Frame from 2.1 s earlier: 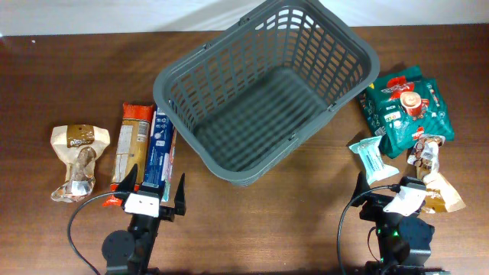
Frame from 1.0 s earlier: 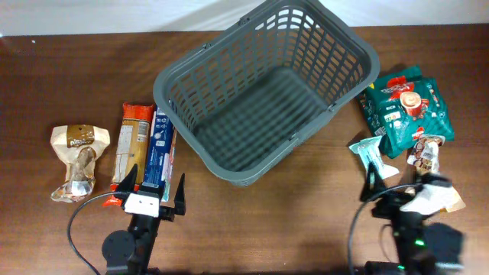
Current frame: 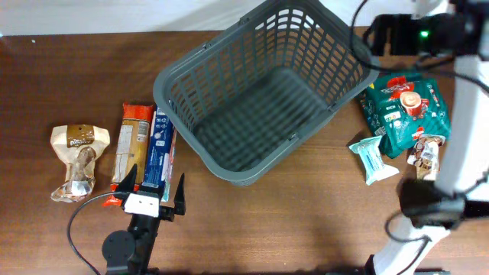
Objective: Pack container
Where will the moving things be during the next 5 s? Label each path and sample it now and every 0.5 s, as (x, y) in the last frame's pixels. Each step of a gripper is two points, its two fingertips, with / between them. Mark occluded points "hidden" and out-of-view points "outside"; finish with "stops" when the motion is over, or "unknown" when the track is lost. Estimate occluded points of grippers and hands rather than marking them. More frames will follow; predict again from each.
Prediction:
grey plastic basket: (266, 92) (266, 92) (266, 92) (264, 85) (258, 70) (261, 60) stops
robot's right gripper: (362, 39)/(404, 37) (349, 57)/(385, 48) (338, 59)/(365, 51) (350, 52)/(357, 50) (350, 54)/(354, 54) (351, 63)/(355, 64) (349, 63)/(362, 66) (358, 33)/(393, 35) outside (434, 90)/(464, 100) (405, 103)/(429, 103)

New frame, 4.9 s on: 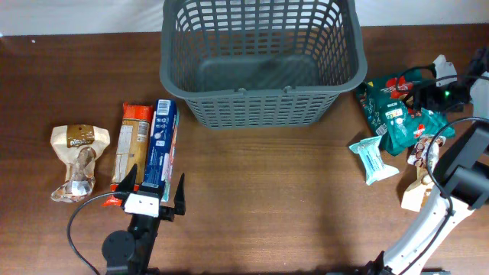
green coffee bag: (404, 110) (403, 109) (402, 109) (401, 109) (399, 109) (399, 106) (417, 86) (443, 36) (424, 12) (348, 19) (312, 34)
robot's right gripper: (404, 103)/(431, 103) (404, 101)/(435, 103) (424, 89)/(458, 91) (420, 91)/(453, 93) (416, 103)/(426, 105) (417, 106)/(417, 106) (440, 79)/(440, 79) outside outside outside (334, 12)/(334, 12)

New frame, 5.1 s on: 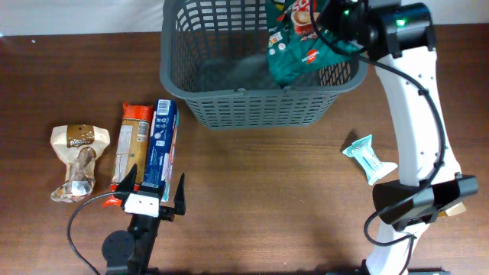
green coffee bag: (309, 37) (296, 53) (288, 65) (282, 74) stops
beige and brown snack pouch: (431, 181) (431, 181) (431, 181) (431, 181) (431, 181) (431, 181) (429, 181) (424, 173) (433, 118) (367, 30) (245, 22)
robot's right gripper: (330, 14)/(330, 14) (318, 37)/(318, 38) outside/(331, 9) outside (442, 150)/(469, 162) (419, 171)/(449, 182) (417, 159)/(446, 170) (425, 170)/(425, 170) (467, 85)/(467, 85) outside outside

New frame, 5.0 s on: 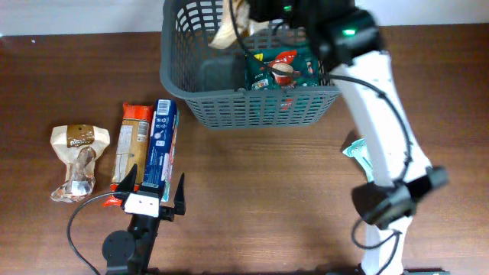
beige and brown snack pouch: (237, 21) (234, 41) (231, 60) (228, 79) stops
small light teal packet: (370, 160) (370, 160) (370, 160) (370, 160) (370, 160) (370, 160) (380, 132) (392, 98) (404, 64) (365, 21) (267, 21)
robot's right gripper: outside (219, 36)/(219, 36) (217, 50)/(234, 53) outside (480, 53)/outside (387, 148)/(408, 149) (371, 156)/(394, 153) (364, 159)/(370, 158) (389, 91)/(390, 91) outside (249, 17)/(250, 17)

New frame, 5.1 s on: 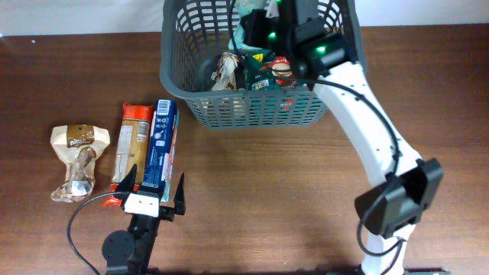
small light teal packet: (248, 21) (234, 36) (218, 52) (204, 66) stops
blue tissue multipack: (160, 150) (160, 150) (160, 150) (160, 150) (160, 150) (160, 150) (160, 150) (160, 150) (160, 150) (152, 127) (168, 66)
robot's left gripper: (139, 166)/(180, 174) (139, 166)/(180, 174) (139, 166)/(180, 174) (139, 166)/(180, 174) (139, 166)/(180, 174) (138, 165)/(179, 172) (123, 163)/(164, 158) (126, 133)/(160, 124) (146, 151)/(174, 152) (158, 160)/(160, 160) (107, 48)/(112, 49)
robot's right gripper: (243, 24)/(244, 24) (230, 41)/(231, 42) (210, 46)/(224, 48) (225, 45)/(247, 47) outside (471, 41)/outside stops

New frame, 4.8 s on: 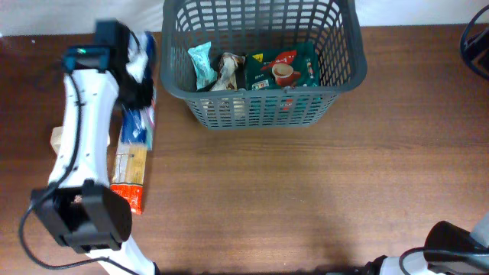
blue tissue multipack: (139, 91) (212, 29) (259, 28) (262, 48) (257, 47) stops
orange spaghetti pack: (131, 157) hidden (131, 157) (131, 157) (131, 157) (131, 157) (131, 157) (130, 155) (130, 154) (122, 78) (218, 8)
robot's left gripper: (138, 103)/(142, 104) (154, 4)/(159, 9) (240, 38)/(241, 43) (245, 19)/(248, 43) outside/(188, 4) (52, 77)/(83, 82) (108, 139)/(137, 140) (127, 156)/(141, 156) (132, 155)/(132, 155) (90, 62)/(90, 62) (192, 18)/(192, 18)

